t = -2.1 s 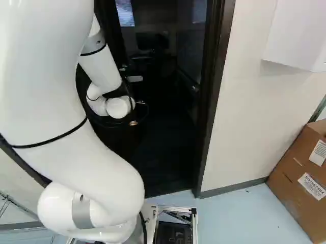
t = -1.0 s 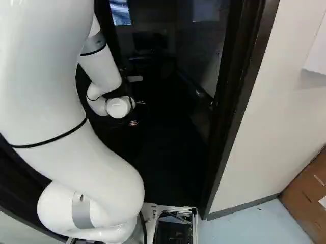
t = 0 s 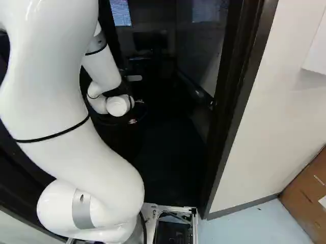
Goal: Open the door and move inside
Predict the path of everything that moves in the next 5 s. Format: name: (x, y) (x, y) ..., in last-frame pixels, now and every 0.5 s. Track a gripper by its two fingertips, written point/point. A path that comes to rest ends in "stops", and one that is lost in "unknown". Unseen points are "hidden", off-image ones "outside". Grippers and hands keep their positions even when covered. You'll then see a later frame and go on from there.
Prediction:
dark wooden door: (67, 98) (67, 98) (67, 98) (67, 98) (67, 98) (67, 98) (67, 98) (66, 98) (64, 98) (61, 99) (56, 99)
black robot gripper: (121, 87)/(128, 87) (119, 86)/(126, 86) (116, 86)/(123, 86) (114, 87)/(121, 87) (111, 87)/(118, 88) (106, 88)/(113, 88) (101, 88)/(108, 89) (96, 89)/(104, 89) (92, 89)/(99, 89) (86, 90)/(93, 90) (76, 91)/(83, 91)

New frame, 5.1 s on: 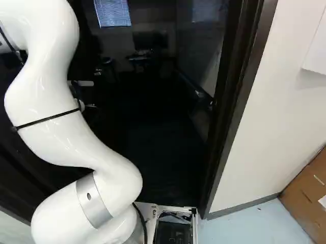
dark wooden door: (56, 100) (49, 103) (43, 106) (41, 107) stops
black robot gripper: (74, 91)/(81, 91) (65, 92)/(72, 92) (63, 92)/(70, 92) (70, 91)/(77, 91) (77, 90)/(85, 89) (83, 88)/(90, 88) (90, 87)/(97, 87) (98, 86)/(105, 86) (106, 85)/(113, 85) (114, 84)/(121, 84) (121, 83)/(128, 83)

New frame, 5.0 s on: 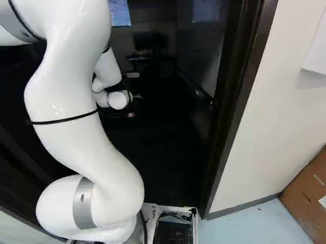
dark wooden door: (40, 108) (40, 108) (40, 108) (40, 108) (40, 108) (40, 108) (41, 108) (43, 105) (48, 100) (54, 98) (57, 97)
black robot gripper: (121, 83)/(128, 83) (125, 83)/(132, 83) (130, 83)/(137, 82) (134, 85)/(141, 84) (137, 87)/(144, 86) (137, 89)/(145, 88) (137, 91)/(145, 90) stops

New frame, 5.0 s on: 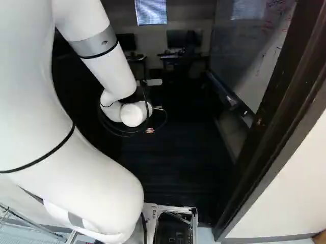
dark wooden door: (57, 97) (59, 102) (57, 115) (53, 123) (49, 132) (46, 141) (41, 150) (36, 162) (31, 177) (29, 189) (27, 198)

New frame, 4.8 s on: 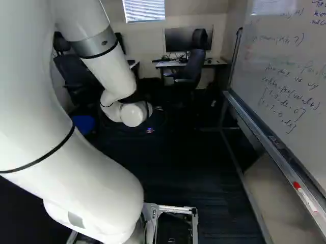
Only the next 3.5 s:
black robot gripper: (137, 92)/(145, 91) (137, 92)/(145, 91) (137, 92)/(145, 91) (137, 92)/(145, 92) (136, 94)/(144, 94) (133, 99)/(141, 99) (130, 105)/(138, 105) (128, 108)/(137, 107)

